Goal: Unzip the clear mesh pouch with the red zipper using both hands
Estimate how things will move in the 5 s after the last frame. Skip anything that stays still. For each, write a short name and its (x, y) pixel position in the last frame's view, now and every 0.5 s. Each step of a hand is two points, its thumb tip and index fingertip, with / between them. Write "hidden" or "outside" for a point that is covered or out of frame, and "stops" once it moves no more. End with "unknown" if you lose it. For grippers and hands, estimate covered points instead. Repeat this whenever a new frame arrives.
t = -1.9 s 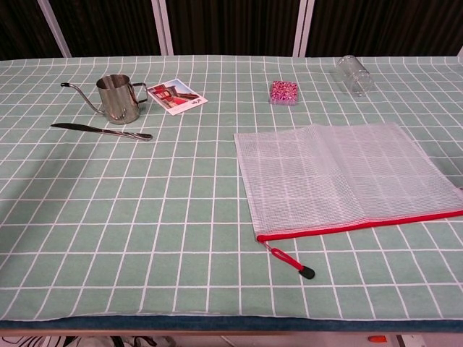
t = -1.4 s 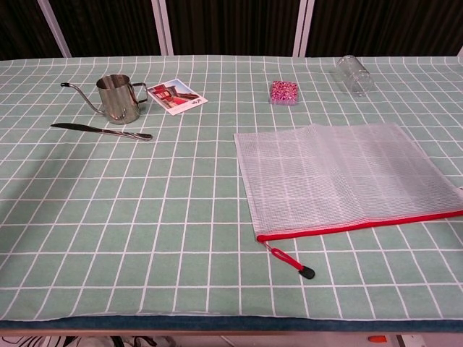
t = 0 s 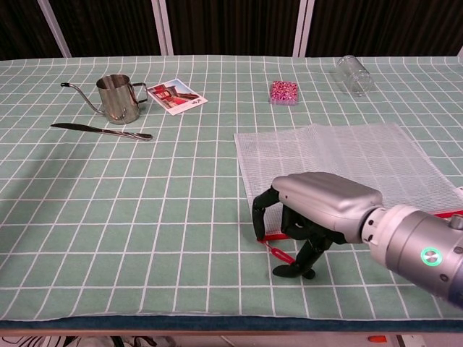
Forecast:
clear mesh pouch with red zipper: (341, 178) (341, 178) (341, 178) (341, 178) (341, 178) (341, 178) (341, 178) (342, 176) (348, 165) (347, 155) (337, 155)
left robot hand: outside outside outside outside outside outside outside outside outside (105, 76)/(136, 27) (186, 90)/(218, 51)
right robot hand: (273, 272)/(260, 239) (279, 267)/(272, 243) (287, 264)/(282, 243) (296, 256)/(294, 240) (301, 253)/(301, 244) (303, 250)/(302, 244) (303, 243)/(301, 238) (298, 210)/(294, 205) (273, 132)/(270, 128) (243, 68)/(240, 64) (234, 50)/(231, 46)

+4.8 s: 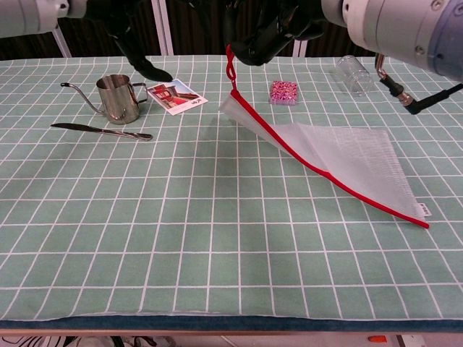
clear mesh pouch with red zipper: (337, 155) (337, 156) (337, 156) (337, 156) (336, 153) (325, 136) (304, 105) (287, 74) (276, 51) (265, 38) (257, 44)
left robot hand: (171, 79)/(208, 35) (207, 106)/(232, 76) (226, 111)/(240, 94) (234, 107)/(241, 98) (237, 97)/(243, 91) (244, 60)/(249, 54) (254, 17)/(258, 9) outside outside outside outside
right robot hand: (232, 48)/(229, 43) (236, 54)/(233, 49) (240, 55)/(236, 50) (242, 55)/(238, 50) (248, 54)/(244, 49) (271, 51)/(267, 46) (303, 56)/(301, 49) (332, 58)/(329, 50) (382, 43)/(384, 34) (435, 22)/(439, 14) (450, 16)/(455, 8)

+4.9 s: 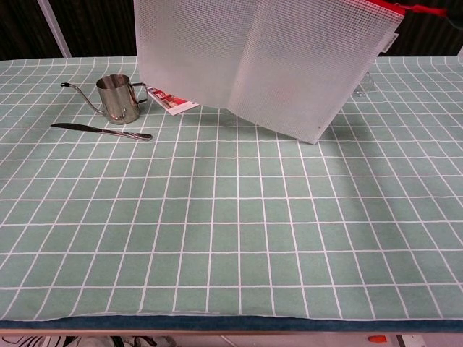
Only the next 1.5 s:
clear mesh pouch with red zipper: (257, 43) (252, 55) (235, 88) (234, 89)
right robot hand: (449, 16)/(454, 9) (452, 24)/(460, 14) (442, 61)/(462, 36) outside

